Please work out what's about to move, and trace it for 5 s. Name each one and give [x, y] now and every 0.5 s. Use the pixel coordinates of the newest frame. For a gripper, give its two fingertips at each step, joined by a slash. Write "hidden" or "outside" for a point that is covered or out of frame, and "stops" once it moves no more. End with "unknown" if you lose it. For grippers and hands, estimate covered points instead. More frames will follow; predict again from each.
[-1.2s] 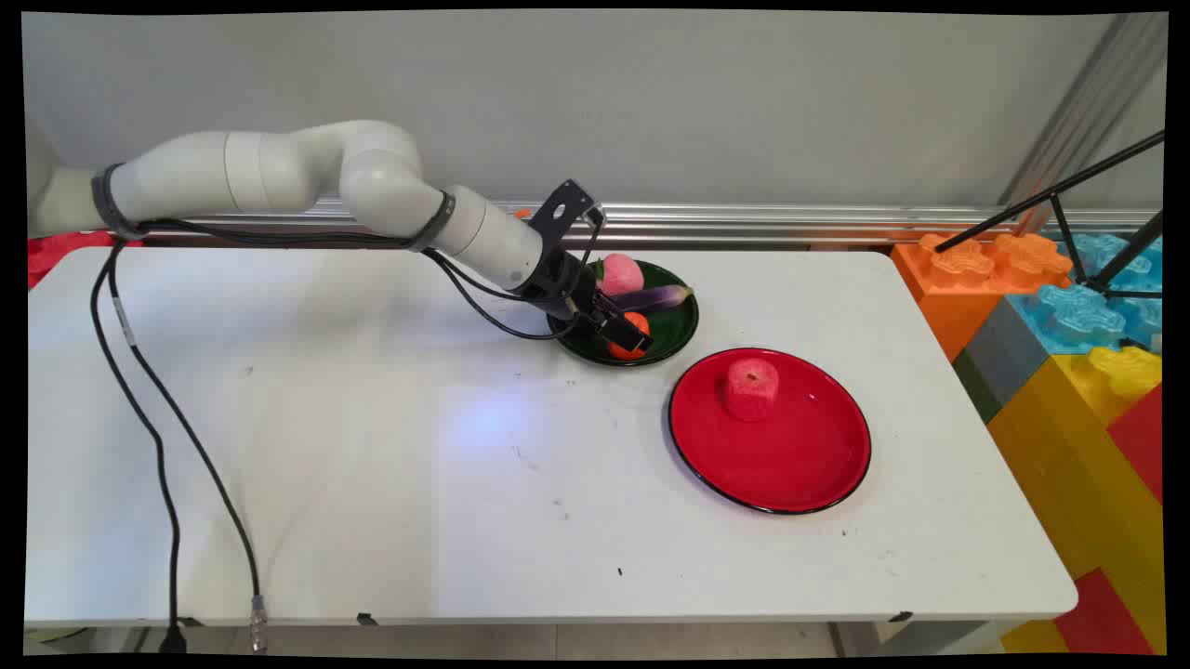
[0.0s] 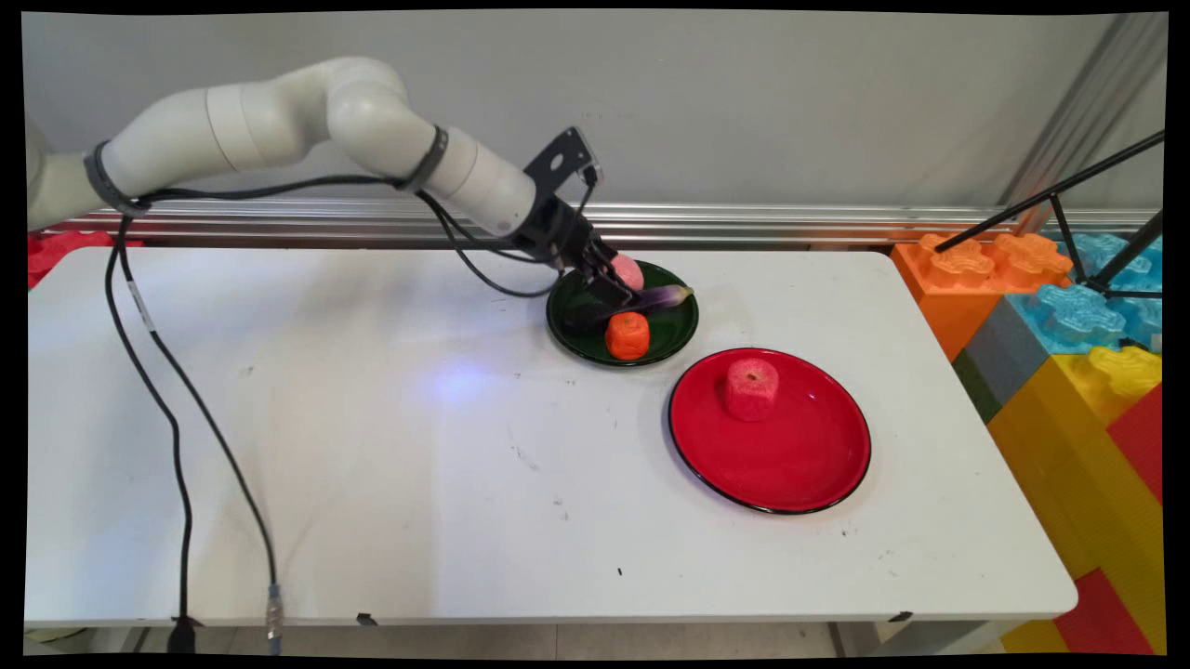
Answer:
purple eggplant: [627, 305] [627, 305] [627, 305] [627, 305] [627, 305] [627, 305] [628, 302] [632, 294] [637, 285] [648, 253] [653, 261]
black robot gripper: [619, 307]/[630, 292] [598, 307]/[612, 280] [577, 308]/[593, 268] [567, 314]/[582, 268] [575, 325]/[586, 287] [578, 329]/[586, 296] [584, 327]/[589, 299] [591, 318]/[593, 291] [599, 309]/[598, 283] [610, 281]/[610, 255] [616, 290]/[616, 264]

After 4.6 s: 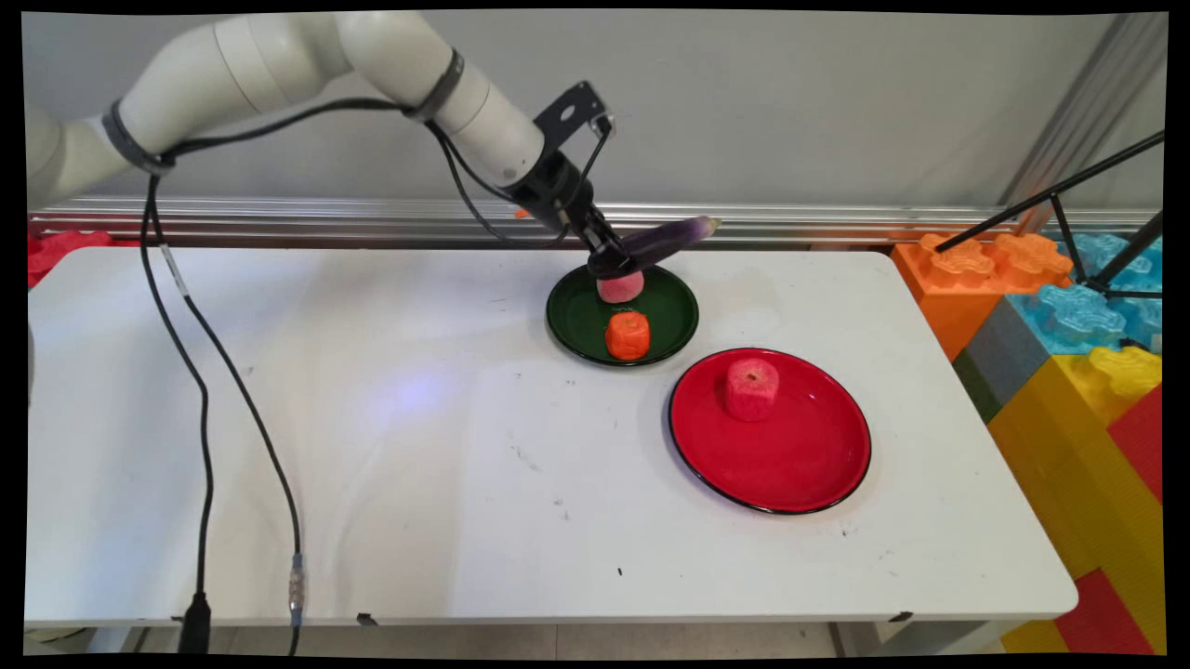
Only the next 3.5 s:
purple eggplant: [649, 245] [654, 264] [650, 305] [620, 343] [587, 381] [556, 417] [559, 422] [561, 427]
black robot gripper: [612, 275]/[612, 249] [617, 294]/[617, 268] [608, 334]/[611, 307] [577, 372]/[581, 344] [543, 408]/[547, 380] [512, 443]/[515, 415] [514, 449]/[517, 420] [517, 455]/[519, 425]

